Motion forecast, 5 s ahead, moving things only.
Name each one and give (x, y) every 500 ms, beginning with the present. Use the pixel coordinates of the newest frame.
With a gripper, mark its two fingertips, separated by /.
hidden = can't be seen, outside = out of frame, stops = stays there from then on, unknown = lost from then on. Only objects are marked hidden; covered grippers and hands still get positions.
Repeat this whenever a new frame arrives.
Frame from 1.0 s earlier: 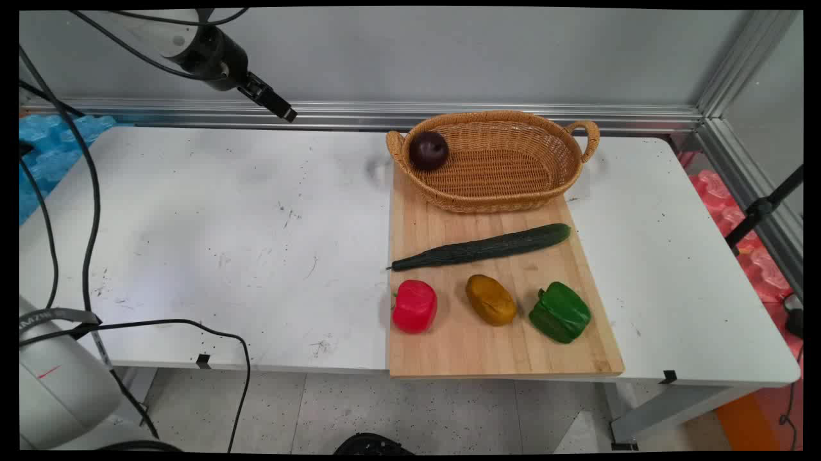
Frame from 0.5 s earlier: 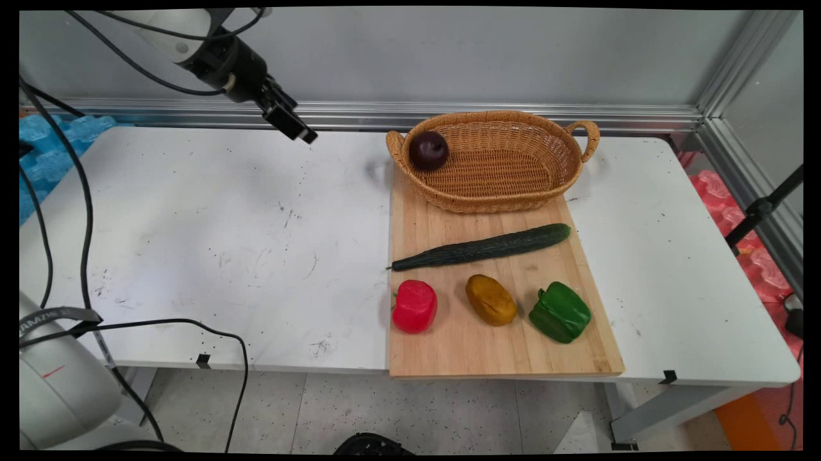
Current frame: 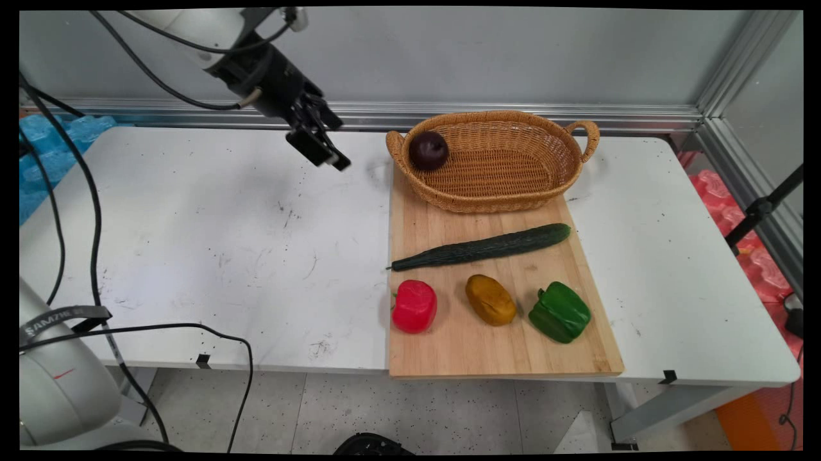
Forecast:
yellow-brown potato: (490, 300) (490, 300) (490, 300) (490, 300) (490, 300) (490, 300) (492, 299) (499, 281) (519, 232) (526, 162) (512, 114)
robot gripper: (346, 166)/(339, 125) (379, 206)/(389, 158) (409, 238)/(433, 190) (434, 266)/(468, 220) (450, 288)/(487, 248) (466, 310)/(505, 275) (476, 312)/(505, 286) (487, 292)/(510, 269) (510, 246)/(526, 218) (519, 173)/(526, 144) (513, 124)/(511, 103)

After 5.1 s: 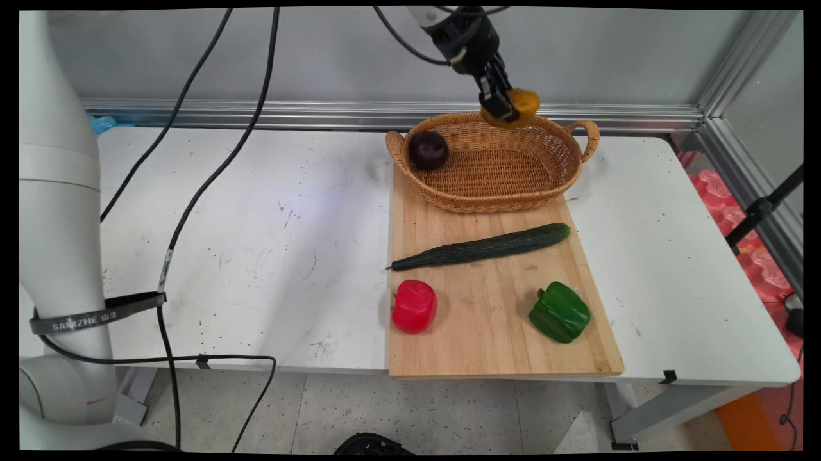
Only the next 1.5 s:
yellow-brown potato: (511, 108) (498, 92) (484, 114) (478, 138)
robot gripper: (512, 118)/(509, 97) (502, 101)/(498, 86) (490, 121)/(487, 107) (484, 146)/(481, 132)

